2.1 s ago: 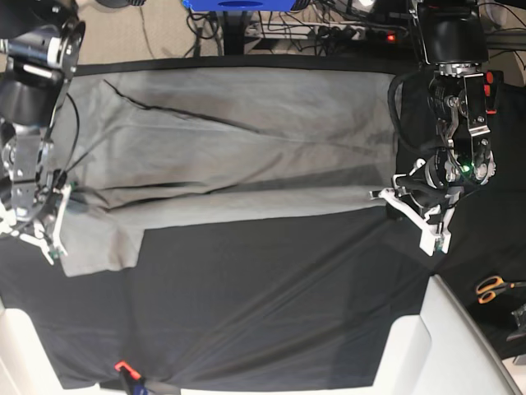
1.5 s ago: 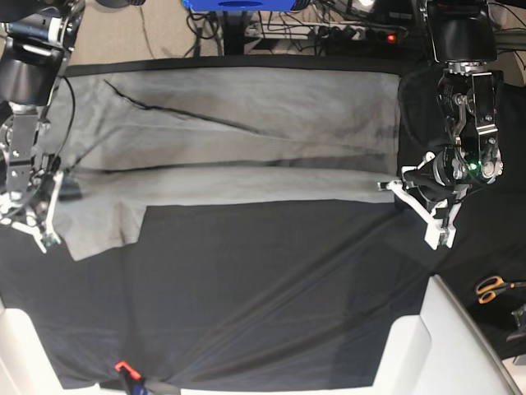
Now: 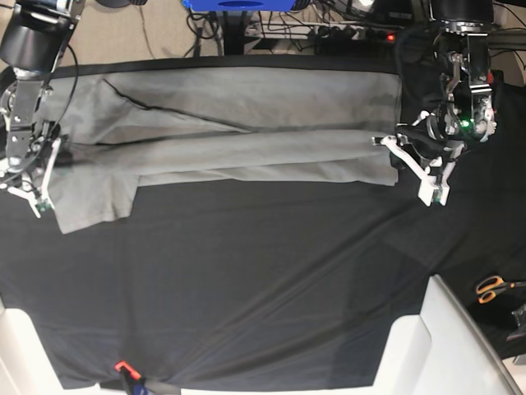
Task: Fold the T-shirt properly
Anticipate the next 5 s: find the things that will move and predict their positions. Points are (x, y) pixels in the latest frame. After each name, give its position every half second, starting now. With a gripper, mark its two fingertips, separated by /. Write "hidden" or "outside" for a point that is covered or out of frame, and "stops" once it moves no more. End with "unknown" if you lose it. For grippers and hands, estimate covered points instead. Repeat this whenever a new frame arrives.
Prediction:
robot's left gripper: (394, 163)/(393, 163) (393, 161)/(392, 161) (395, 161)/(393, 161) (396, 162)/(394, 162) (396, 162)/(394, 162) (396, 176)/(394, 176) (395, 173)/(393, 173) stops
robot's right gripper: (36, 178)/(35, 178) (60, 226)/(33, 239) (73, 232)/(46, 240) (75, 222)/(49, 227) (63, 233)/(62, 233) (35, 233)/(34, 233) (75, 246)/(42, 255) (84, 242)/(59, 247) (71, 247)/(70, 247) (48, 257)/(47, 257) (29, 209)/(28, 209)

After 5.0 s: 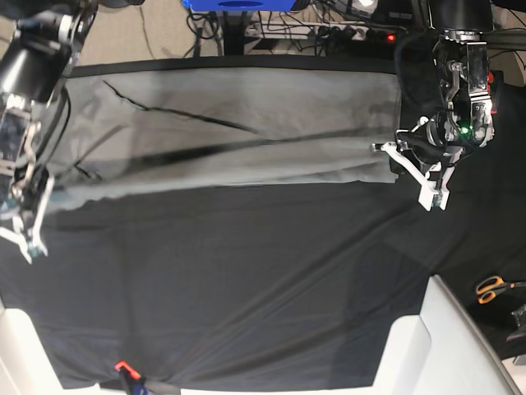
robot's left gripper: (395, 169)/(394, 169) (385, 161)/(383, 161) (387, 154)/(386, 154) (387, 142)/(386, 142) (388, 143)/(387, 143) (388, 134)/(386, 134) (390, 137)/(388, 136) (409, 157)/(368, 147) (453, 151)/(416, 149) (421, 118)/(389, 113) (389, 121)/(360, 117)
robot's right gripper: (29, 209)/(28, 209) (38, 159)/(37, 160) (36, 132)/(35, 133) (54, 113)/(53, 113) (55, 125)/(54, 126) (71, 137)/(70, 138) (86, 163)/(58, 175) (88, 164)/(56, 177) (91, 150)/(59, 163) (99, 149)/(67, 161) (99, 149)/(67, 161)

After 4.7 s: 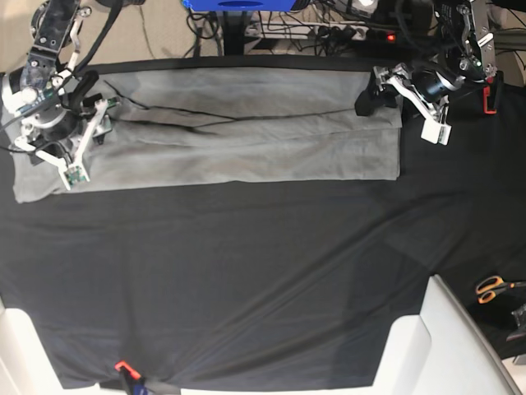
grey T-shirt: (205, 130) (208, 131) (210, 132) (212, 133) (176, 132) (161, 132) (157, 132) stops
robot's left gripper: (394, 117)/(361, 112) (375, 117)/(372, 117) (389, 136)/(387, 136) (382, 144)/(378, 143) (269, 136)/(266, 133) (212, 126)/(210, 123) (192, 121)/(190, 118) (162, 143)/(148, 118) (160, 158)/(148, 135) (380, 132)/(380, 132) (409, 101)/(409, 101)
robot's right gripper: (99, 149)/(67, 161) (99, 149)/(67, 161) (99, 149)/(67, 161) (99, 149)/(67, 161) (99, 150)/(67, 162) (98, 150)/(67, 162) (98, 150)/(66, 162) (98, 151)/(66, 163) (98, 158)/(66, 170) (152, 165)/(121, 183) (196, 175)/(168, 196)

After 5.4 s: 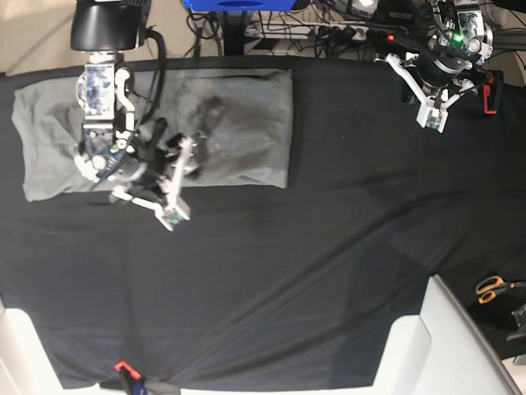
grey T-shirt: (153, 132) (153, 132) (153, 132) (153, 132) (153, 132) (153, 132) (155, 131) (158, 130) (162, 129) (179, 131) (201, 132)
robot's left gripper: (406, 101)/(406, 101) (405, 101)/(405, 101) (407, 101)/(407, 100) (407, 99)/(407, 99) (407, 99)/(407, 99) (408, 98)/(407, 98) (404, 89)/(403, 89) stops
robot's right gripper: (197, 179)/(178, 191) (175, 183)/(173, 184) (90, 197)/(58, 198) (5, 174)/outside (23, 157)/(7, 133) (49, 154)/(28, 136) (64, 145)/(41, 132) (73, 133)/(63, 128) (74, 135)/(71, 134) (90, 161)/(86, 161) (173, 146)/(167, 146)

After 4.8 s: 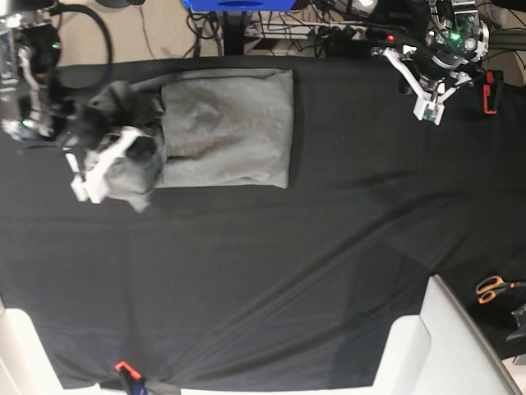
grey T-shirt: (192, 132) (210, 131) (215, 131) (219, 130) (220, 130) (221, 129) (223, 127) stops
robot's left gripper: (404, 91)/(404, 91) (405, 91)/(405, 91) (406, 91)/(406, 91) (436, 83)/(435, 83) (437, 76)/(437, 76) (437, 77)/(437, 77) (441, 83)/(440, 83) (419, 95)/(419, 95) (372, 107)/(335, 100) (317, 127)/(282, 116) (285, 130)/(254, 124)
robot's right gripper: (146, 153)/(142, 153) (192, 137)/(187, 137) (203, 143)/(197, 144) (217, 131)/(211, 132) (229, 130)/(223, 130) (271, 128)/(240, 135) (295, 114)/(270, 134) (197, 144)/(196, 144) (132, 153)/(132, 154) stops

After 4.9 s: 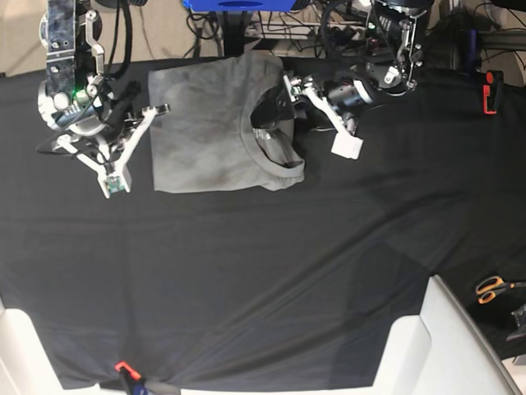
grey T-shirt: (224, 125) (223, 125) (222, 131) (231, 118) (227, 137) (230, 155) (235, 165) (225, 169) (216, 171) stops
robot's left gripper: (290, 128)/(258, 123) (271, 134)/(242, 127) (259, 139)/(255, 138) (267, 128)/(262, 125) (249, 158)/(245, 154) (251, 181)/(249, 174) (247, 211)/(248, 204) (227, 211)/(228, 204) (212, 209)/(213, 202) stops
robot's right gripper: (132, 154)/(131, 154) (131, 154)/(130, 154) (107, 155)/(106, 155) (88, 155)/(88, 155) (92, 145)/(91, 145) (92, 150)/(92, 150) (93, 149)/(92, 149) (90, 148)/(89, 148) (89, 155)/(89, 155) (47, 153)/(47, 153) (47, 154)/(46, 154)

